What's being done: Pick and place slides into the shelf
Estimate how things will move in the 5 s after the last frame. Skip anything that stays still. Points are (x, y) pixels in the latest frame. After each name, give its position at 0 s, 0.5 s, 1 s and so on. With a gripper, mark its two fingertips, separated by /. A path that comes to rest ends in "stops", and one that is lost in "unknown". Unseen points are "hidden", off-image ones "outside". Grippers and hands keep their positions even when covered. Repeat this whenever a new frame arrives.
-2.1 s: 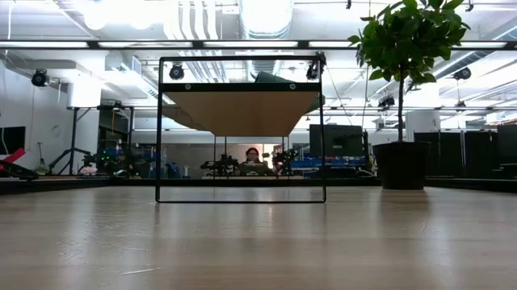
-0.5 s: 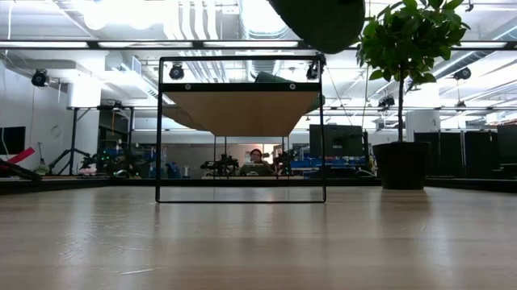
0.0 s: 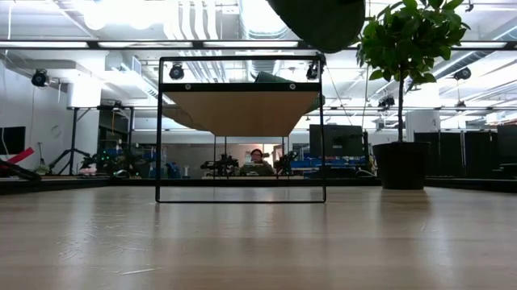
green slide sandal: (317, 13) (317, 10) (315, 10) (315, 8) (289, 3) hidden hidden hidden hidden hidden hidden
robot's right gripper: (340, 1)/outside outside outside outside outside outside outside outside outside outside outside

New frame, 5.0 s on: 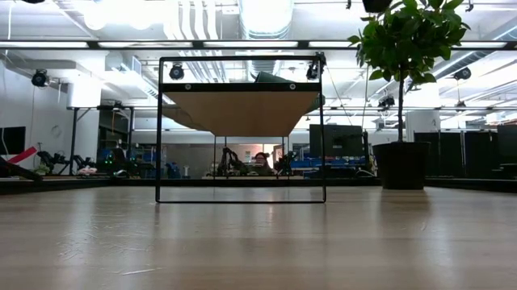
green slide sandal: hidden hidden hidden (241, 0) (263, 5) (276, 29) (279, 44) (277, 56) (275, 64) (276, 66) (277, 69)
robot's right gripper: outside outside outside outside outside (339, 18)/(338, 16) (338, 36)/(337, 34) (332, 64)/(330, 62) (334, 72)/(328, 65) (331, 82)/(321, 74) (337, 84)/(322, 81)

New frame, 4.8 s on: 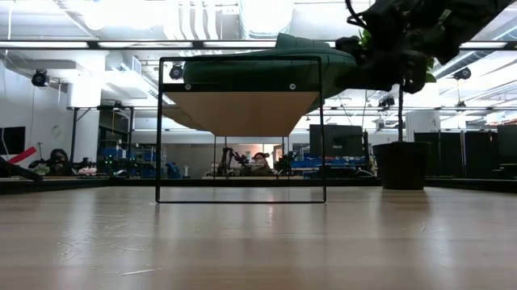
green slide sandal: (276, 68) (279, 70) (281, 66) (283, 63) stops
robot's right gripper: (334, 84)/(321, 78) (343, 87)/(327, 89) (351, 86)/(338, 92) (360, 69)/(331, 68) (354, 46)/(323, 45) (368, 38)/(330, 39) (345, 26)/(317, 23) (327, 34)/(302, 29) (323, 41)/(314, 39) (323, 45)/(322, 45) (325, 57)/(324, 57)

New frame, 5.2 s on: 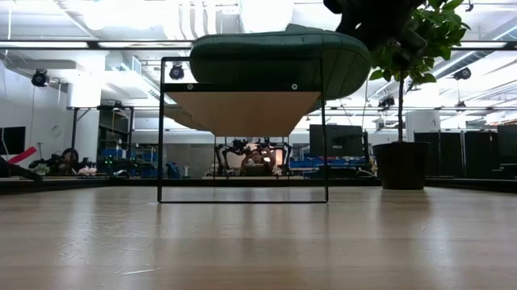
robot's right gripper: (325, 58)/(325, 57) (318, 50)/(318, 50) (320, 45)/(320, 45) (328, 62)/(328, 62) (321, 41)/(314, 35) (318, 25)/(308, 16) (321, 25)/(311, 19) outside/(346, 2) (363, 43)/(355, 38) (377, 44)/(362, 36) (362, 64)/(353, 53)

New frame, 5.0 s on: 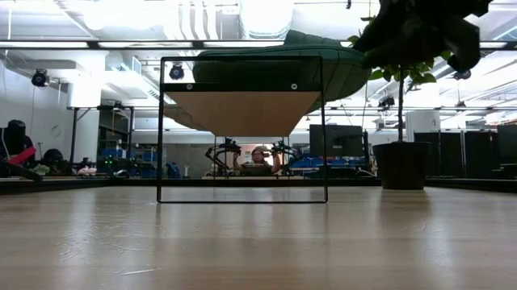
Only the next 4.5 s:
green slide sandal: (287, 68) (285, 74) (283, 75) stops
robot's left gripper: outside outside outside outside outside outside outside (137, 18)/(136, 18) (122, 53)/(122, 53) (118, 71)/(118, 71)
robot's right gripper: (362, 64)/(353, 53) (354, 68)/(351, 64) (343, 89)/(342, 88) (354, 62)/(345, 52) outside (361, 3)/(358, 9) (364, 15)/(362, 19) (364, 18)/(362, 22) (365, 22)/(363, 25) (366, 31)/(363, 34)

